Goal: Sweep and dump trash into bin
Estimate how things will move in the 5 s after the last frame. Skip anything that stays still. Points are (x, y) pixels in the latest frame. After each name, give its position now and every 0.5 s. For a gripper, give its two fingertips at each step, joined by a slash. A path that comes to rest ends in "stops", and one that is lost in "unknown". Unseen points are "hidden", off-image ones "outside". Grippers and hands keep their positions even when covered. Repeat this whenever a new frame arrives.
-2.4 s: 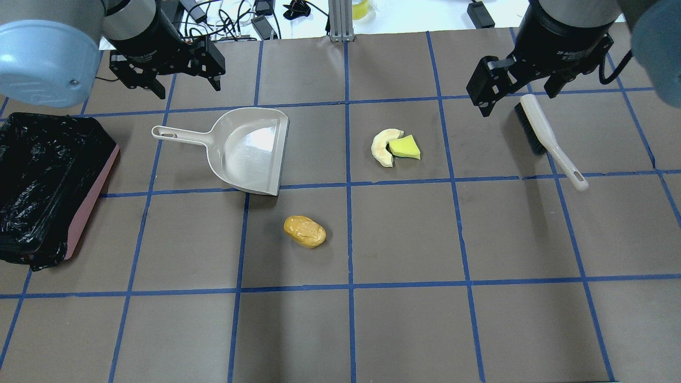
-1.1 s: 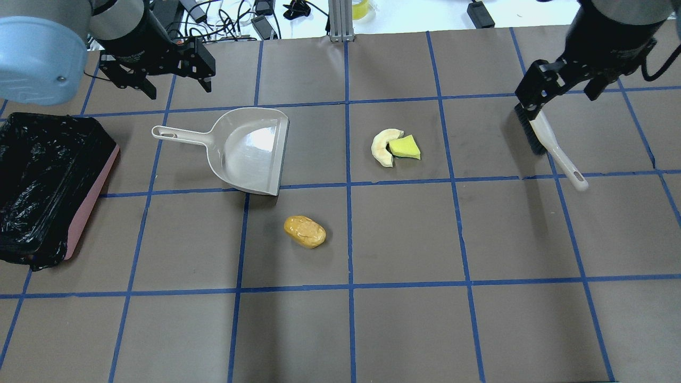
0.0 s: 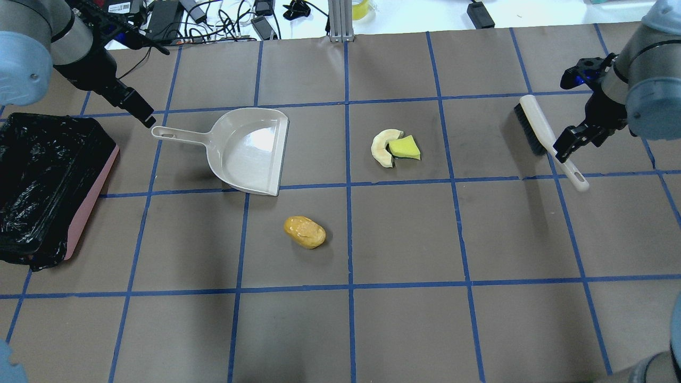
beige dustpan: (236, 149) (236, 149) (236, 149) (236, 149) (236, 149) (235, 149) (235, 149) (235, 149) (235, 149) (230, 159) (223, 195)
white hand brush with black bristles: (546, 136) (546, 136) (536, 136) (508, 136) (479, 137) (448, 150) (382, 153) (305, 156) (262, 154) (295, 142) (330, 202)
pale curved bread piece: (384, 147) (384, 147) (384, 147) (384, 147) (384, 147) (384, 147) (346, 137) (258, 132) (233, 135) (234, 144) (229, 178)
yellow sponge piece: (404, 148) (404, 148) (404, 148) (404, 148) (404, 148) (404, 148) (362, 139) (270, 143) (241, 152) (236, 160) (229, 195)
robot's left gripper: (124, 105)/(152, 126) (143, 97)/(151, 129) (157, 102)/(156, 134) (170, 123)/(167, 153) (175, 131)/(171, 154) (175, 135)/(173, 149) (176, 136)/(174, 153) (176, 139)/(174, 150) (175, 139)/(174, 150) (171, 146)/(168, 157) (162, 182)/(158, 193)
robot's right gripper: (561, 161)/(594, 147) (557, 176)/(585, 165) (565, 176)/(575, 172) (555, 166)/(566, 163) (483, 177)/(495, 175) (427, 199)/(439, 199) (379, 198)/(391, 198) (303, 197)/(314, 196) (266, 196)/(277, 194) (300, 188)/(313, 188) (346, 236)/(360, 238)

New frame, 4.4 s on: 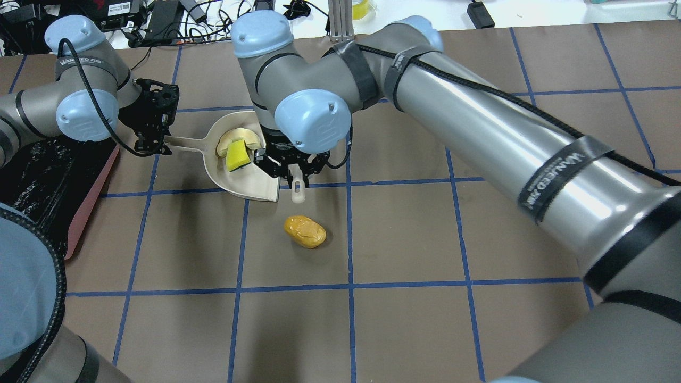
beige dustpan: (231, 154) (224, 190) (218, 215) (216, 217) (215, 216) (210, 212) (204, 207) (185, 201) (155, 194) (158, 194) (167, 194)
white hand brush with black bristles: (291, 134) (326, 194) (338, 241) (300, 252) (255, 220) (281, 183) (315, 142) (402, 102) (499, 96) (534, 103) (514, 116)
pale curved bread piece: (235, 139) (229, 173) (225, 197) (221, 199) (217, 200) (212, 196) (207, 191) (188, 185) (159, 177) (163, 178) (172, 178)
yellow sponge piece: (237, 155) (230, 190) (224, 215) (220, 217) (212, 219) (208, 216) (203, 213) (185, 208) (155, 199) (159, 199) (169, 199)
orange-brown potato: (304, 231) (304, 231) (304, 231) hidden hidden hidden (227, 209) (219, 202) (217, 191) (243, 185) (260, 180)
robot's left gripper: (172, 143)/(170, 154) (163, 177)/(159, 189) (153, 203)/(150, 215) (152, 204)/(149, 216) (152, 204)/(148, 216) (144, 205)/(142, 218) (141, 206)/(140, 218) (116, 196)/(116, 208) (83, 186)/(83, 198) (89, 190)/(89, 201) (103, 188)/(103, 200)
robot's right gripper: (294, 187)/(306, 186) (343, 228)/(357, 229) (339, 290)/(353, 294) (301, 294)/(314, 297) (239, 261)/(251, 264) (254, 245)/(266, 247) (322, 190)/(335, 191) (424, 143)/(437, 142) (507, 130)/(520, 130) (543, 140)/(556, 140) (543, 146)/(556, 145)

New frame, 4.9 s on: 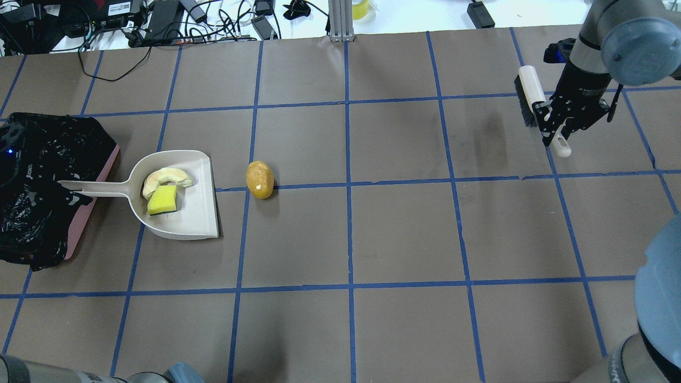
beige dustpan: (162, 195) (181, 192) (199, 190) (209, 188) stops
white hand brush with black bristles: (538, 107) (456, 137) (373, 166) (306, 186) (254, 195) (235, 196) (243, 191) (251, 191) (280, 179) (280, 183) (264, 193)
pale curved bread piece: (166, 179) (186, 176) (207, 173) (215, 172) (210, 172) (208, 172) (210, 171) stops
yellow sponge piece: (163, 200) (182, 197) (202, 194) (209, 193) (203, 193) (201, 193) (204, 193) (206, 193) (207, 193) stops
robot's left gripper: (96, 190)/(96, 201) (121, 187)/(120, 198) (138, 187)/(136, 198) (146, 189)/(144, 197) (150, 194)/(150, 196) (151, 194)/(151, 195) (152, 195)/(152, 196) (154, 197)/(154, 198) (161, 196)/(161, 197) (166, 199)/(166, 199) (167, 200)/(167, 201)
robot's right gripper: (546, 144)/(559, 144) (487, 158)/(499, 156) (376, 204)/(388, 200) (293, 238)/(306, 237) (236, 246)/(248, 246) (222, 242)/(235, 243) (242, 235)/(255, 235) (257, 233)/(270, 232) (284, 223)/(297, 221) (284, 229)/(296, 227) (259, 236)/(272, 236)

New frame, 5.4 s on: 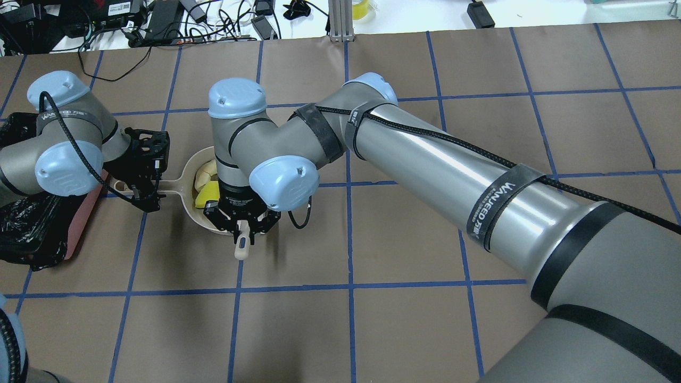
beige dustpan: (212, 190) (212, 191) (212, 191) (211, 190) (209, 186) (201, 177) (160, 149) (61, 125) (18, 135) (3, 161) (2, 197)
white hand brush with black bristles: (248, 198) (250, 196) (265, 185) (339, 141) (459, 107) (508, 109) (552, 131) (553, 135) (550, 139) stops
pale curved bread piece: (215, 172) (215, 173) (214, 174) (212, 174) (209, 172) (200, 163) (156, 137) (53, 118) hidden hidden hidden
yellow sponge piece: (210, 195) (210, 195) (211, 198) (210, 198) (208, 194) (199, 186) (159, 161) (62, 142) hidden hidden hidden
orange-brown potato: hidden hidden (235, 189) (235, 189) (232, 184) (224, 174) (182, 145) (83, 117) (19, 131) hidden hidden
robot's left gripper: (167, 200)/(167, 201) (166, 201)/(166, 201) (169, 207)/(169, 207) (165, 205)/(165, 205) (163, 203)/(163, 203) (159, 196)/(159, 196) (105, 169)/(105, 169) (12, 165)/(12, 165) outside outside outside
robot's right gripper: (239, 241)/(252, 242) (242, 240)/(255, 241) (280, 214)/(292, 214) (372, 166)/(384, 166) (476, 141)/(488, 141) (555, 149)/(567, 149) (565, 170)/(577, 169) (564, 174)/(577, 173) (560, 170)/(584, 168) (558, 157)/(600, 154) (559, 146)/(602, 142)

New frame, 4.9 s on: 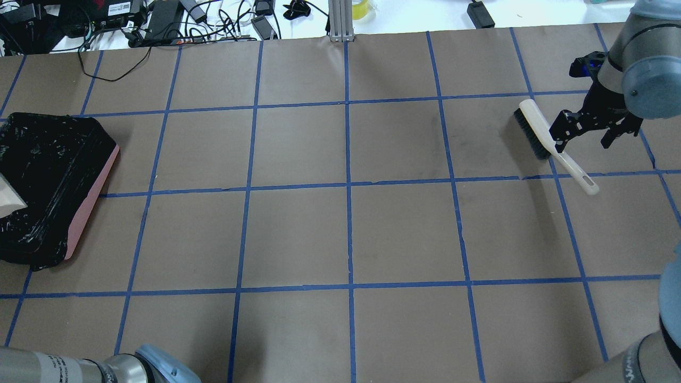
beige dustpan: (2, 195) (1, 201) (2, 182) (21, 151) (93, 126) (182, 127) (222, 134) (228, 140) stops
pale curved bread piece: hidden (14, 168) (41, 167) (56, 168) stops
robot's left gripper: outside outside outside outside (20, 127)/(20, 127) (131, 125)/(131, 125) (171, 125)/(171, 125) (179, 129)/(179, 129) (181, 131)/(181, 131) (177, 124)/(175, 136) (169, 119)/(169, 147)
robot's right gripper: (560, 150)/(603, 146) (542, 134)/(587, 128) (505, 128)/(552, 119) (485, 127)/(534, 117) (469, 118)/(521, 112) (473, 112)/(527, 107) stops

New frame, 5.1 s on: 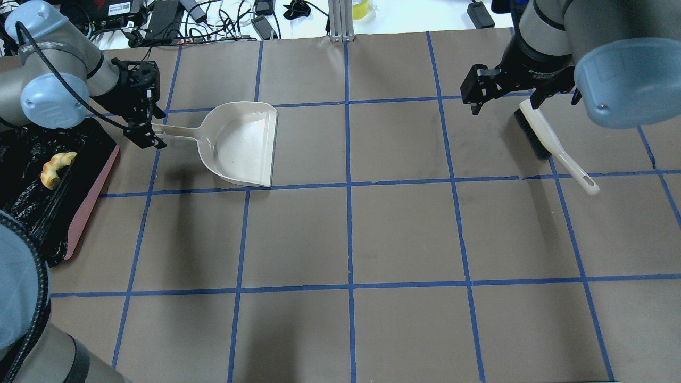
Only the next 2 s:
robot's left gripper: (163, 119)/(164, 146) (150, 110)/(162, 136) (170, 99)/(201, 120) (146, 107)/(195, 109) (126, 111)/(181, 106)

